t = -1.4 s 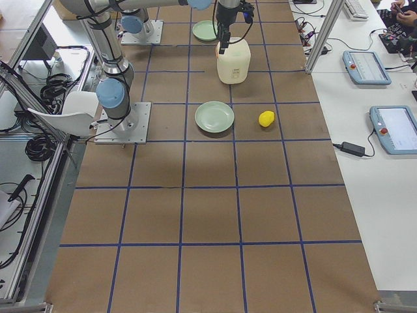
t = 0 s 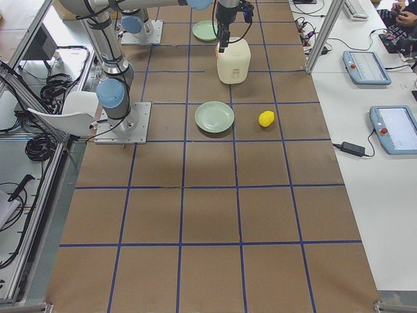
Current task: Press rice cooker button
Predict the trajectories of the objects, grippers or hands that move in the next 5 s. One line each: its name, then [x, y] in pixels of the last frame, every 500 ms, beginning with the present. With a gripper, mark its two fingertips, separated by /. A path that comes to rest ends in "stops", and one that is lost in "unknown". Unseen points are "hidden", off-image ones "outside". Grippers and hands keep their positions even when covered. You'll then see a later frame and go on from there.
black robot gripper: [221, 53]/[222, 51] [221, 53]/[222, 51] [221, 53]/[222, 51] [221, 54]/[222, 52] [221, 54]/[222, 52] [221, 54]/[222, 52] [224, 52]/[224, 50] [228, 48]/[229, 46] [233, 44]/[233, 42] [235, 51]/[236, 49] [238, 53]/[239, 51]

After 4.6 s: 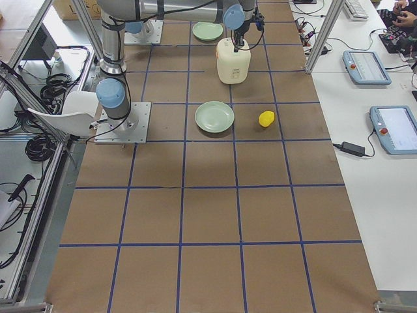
cream rice cooker lid: [233, 48] [233, 48] [233, 48] [233, 48] [233, 48] [233, 47] [233, 39] [233, 30] [233, 24] stops
black robot gripper: [236, 52]/[237, 50] [238, 53]/[239, 51] [240, 54]/[240, 52] [240, 55]/[241, 53] [239, 55]/[240, 53] [239, 55]/[239, 53] [240, 44]/[241, 42] [242, 33]/[243, 31] [242, 26]/[243, 25] [236, 33]/[236, 31] [228, 41]/[229, 39]

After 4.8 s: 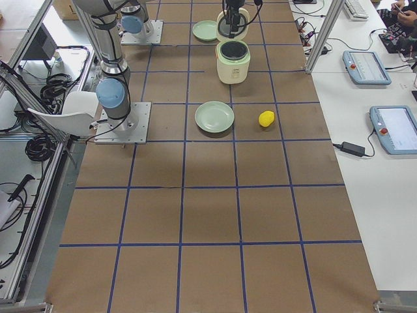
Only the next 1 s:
black robot gripper: [231, 38]/[232, 36] [222, 49]/[223, 47] [221, 54]/[221, 52]

